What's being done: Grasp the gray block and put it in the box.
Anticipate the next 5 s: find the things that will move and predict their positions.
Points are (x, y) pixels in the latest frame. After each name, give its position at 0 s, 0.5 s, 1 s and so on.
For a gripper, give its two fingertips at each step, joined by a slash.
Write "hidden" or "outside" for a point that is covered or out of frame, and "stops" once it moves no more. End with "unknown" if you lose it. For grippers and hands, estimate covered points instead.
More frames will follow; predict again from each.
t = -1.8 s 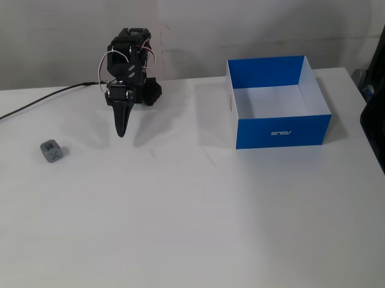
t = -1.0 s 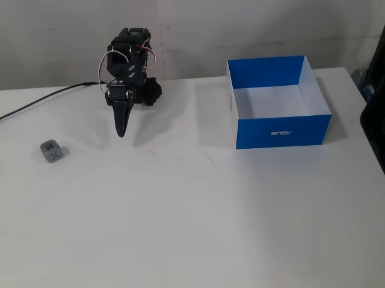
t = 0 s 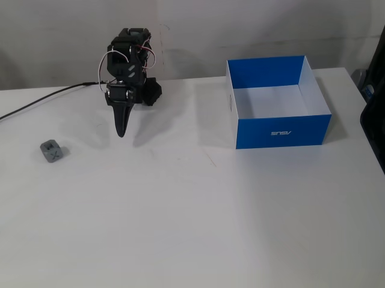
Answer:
black gripper: (121, 137)/(122, 136) (121, 137)/(122, 136) (121, 137)/(122, 136) (121, 137)/(122, 136) (121, 136)/(123, 135) (116, 131)/(119, 130) (97, 120)/(100, 120) (75, 124)/(79, 123) (58, 128)/(66, 127) (45, 133)/(56, 131) (42, 141)/(59, 137)

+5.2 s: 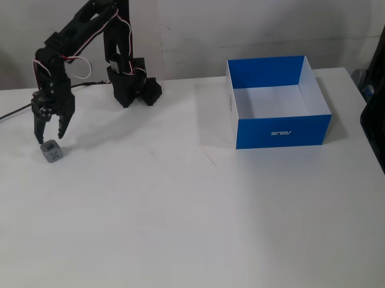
gray block: (52, 151) (52, 151) (52, 151) (52, 151) (52, 151) (54, 150) (52, 148) (46, 146) (78, 135) (146, 107) (229, 65)
black gripper: (41, 143)/(60, 139) (39, 145)/(60, 139) (38, 147)/(61, 140) (36, 151)/(60, 143) (38, 154)/(62, 146) (45, 155)/(63, 148) (42, 154)/(61, 146) (38, 151)/(56, 143) (74, 139)/(85, 133) (147, 108)/(147, 105) (236, 61)/(224, 62)

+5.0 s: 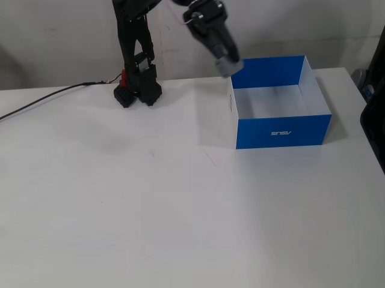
gray block: (229, 65) (262, 59) (265, 64) (263, 97) (258, 114) (256, 116) stops
black gripper: (236, 61)/(224, 62) (271, 56)/(253, 56) (274, 62)/(256, 59) (272, 67)/(258, 65) (262, 72)/(256, 71) (208, 86)/(207, 86) (126, 107)/(127, 106) (77, 122)/(81, 121) (88, 117)/(91, 116) (105, 121)/(108, 121) (118, 132)/(119, 131)

